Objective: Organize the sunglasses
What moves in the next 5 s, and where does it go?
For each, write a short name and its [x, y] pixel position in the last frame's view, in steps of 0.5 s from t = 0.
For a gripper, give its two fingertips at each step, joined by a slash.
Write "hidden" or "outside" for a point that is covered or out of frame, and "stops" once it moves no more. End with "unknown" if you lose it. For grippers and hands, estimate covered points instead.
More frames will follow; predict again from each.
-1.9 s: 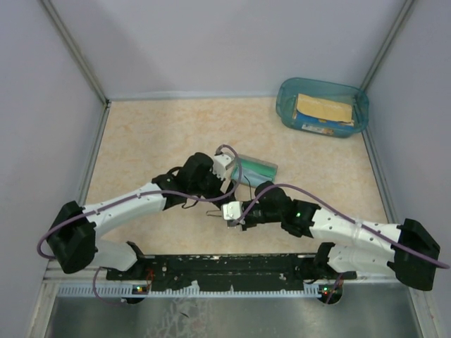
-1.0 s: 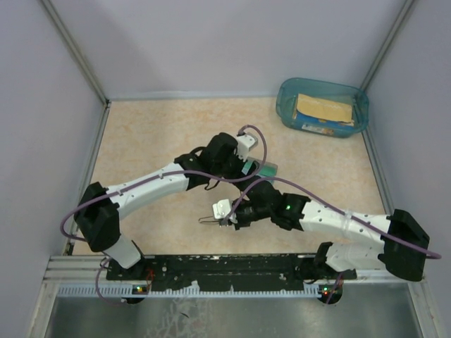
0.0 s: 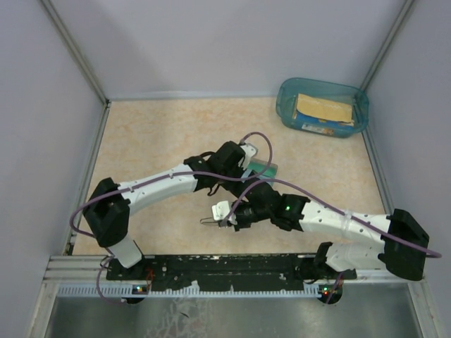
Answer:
dark sunglasses: [230, 218] [228, 215] [228, 212] [228, 210] [229, 210] [233, 211] [234, 211] [235, 210] [235, 209] stops
robot's left gripper: [227, 176]/[245, 191] [223, 179]/[242, 194] [223, 181]/[241, 196] [221, 179]/[240, 194] [218, 177]/[238, 191] [218, 170]/[239, 183] [212, 175]/[232, 187] [215, 176]/[234, 189] [208, 168]/[229, 179] [209, 173]/[230, 184] [213, 177]/[233, 188]
robot's right gripper: [220, 222]/[220, 222] [221, 217]/[221, 217] [221, 211]/[221, 211] [219, 207]/[219, 207] [220, 206]/[220, 206] [224, 209]/[224, 209] [225, 208]/[225, 208] [226, 203]/[226, 202] [227, 203]/[227, 203] [227, 201]/[227, 201] [231, 199]/[231, 199]

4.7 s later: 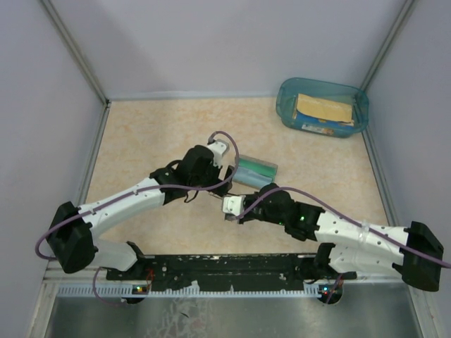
dark sunglasses: [237, 209] [239, 208] [243, 192] [247, 175] [250, 172] [250, 170] [254, 170] [259, 169] [263, 167] [264, 166] [264, 174]
robot's left gripper: [211, 175]/[231, 186] [210, 174]/[230, 185] [185, 164]/[208, 169] [189, 174]/[211, 181] [194, 173]/[215, 181] [199, 177]/[220, 185] [203, 178]/[223, 184] [210, 177]/[231, 184] [211, 175]/[232, 182] [213, 172]/[234, 178] [212, 166]/[233, 171]
robot's right gripper: [228, 200]/[228, 200] [231, 199]/[231, 199] [237, 191]/[237, 191] [245, 176]/[245, 176] [248, 171]/[249, 171] [248, 169]/[248, 169] [253, 167]/[253, 167] [260, 167]/[260, 167] [264, 166]/[264, 166] [266, 166]/[266, 166] [266, 171]/[266, 171]

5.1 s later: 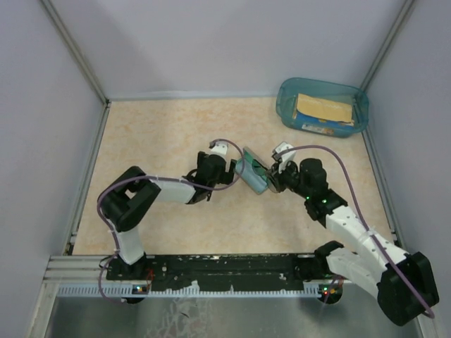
dark sunglasses: [264, 176] [254, 180] [252, 175] stops
robot's left gripper: [209, 166]/[230, 171] [197, 170]/[219, 173] [195, 171]/[217, 175] stops
robot's right gripper: [265, 172]/[265, 172] [252, 176]/[252, 176] [249, 171]/[249, 171] [248, 168]/[248, 168] [247, 169]/[247, 169] stops

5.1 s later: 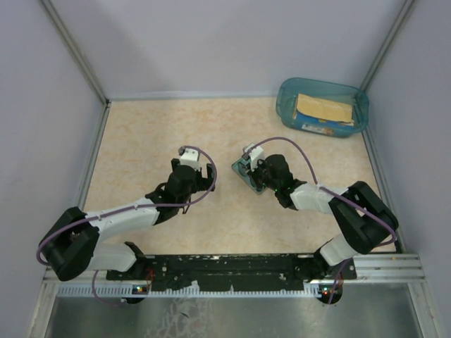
robot's right gripper: [247, 172]/[247, 172] [246, 173]/[248, 171] [246, 172]/[249, 169] [247, 162]/[254, 156] [261, 159]/[281, 154] [255, 165]/[274, 159] [235, 172]/[254, 165] [239, 172]/[252, 168] [240, 168]/[253, 165] [240, 164]/[254, 162] [240, 164]/[254, 163]

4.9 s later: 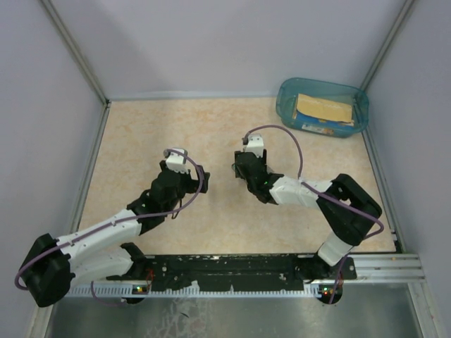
robot's right gripper: [240, 164]/[254, 163] [240, 165]/[255, 164] [240, 167]/[255, 166] [239, 167]/[254, 166] [238, 167]/[253, 165] [237, 167]/[253, 165] [233, 160]/[250, 157] [241, 165]/[259, 162] [275, 191]/[295, 191] [273, 191]/[294, 192] [271, 189]/[291, 189]

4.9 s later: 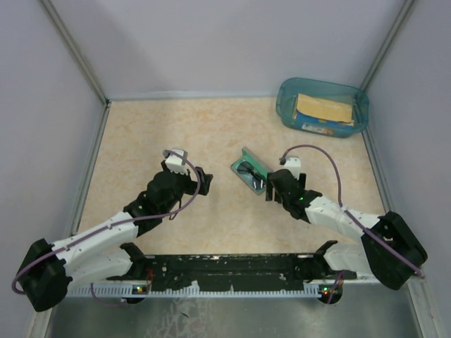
robot's left gripper: [190, 170]/[212, 175] [189, 169]/[211, 173] [188, 169]/[210, 172] [187, 168]/[209, 172] [187, 168]/[209, 172] [187, 168]/[209, 172] [186, 168]/[209, 172] [186, 168]/[209, 172] [186, 168]/[209, 172] [189, 171]/[211, 175] [200, 171]/[222, 177]
robot's right gripper: [272, 190]/[292, 191] [270, 188]/[290, 188] [268, 186]/[288, 186] [266, 184]/[286, 184] [266, 183]/[285, 183] [269, 183]/[290, 183] [269, 182]/[289, 182] [269, 182]/[289, 182] [266, 180]/[285, 180] [264, 171]/[284, 170] [266, 159]/[291, 159]

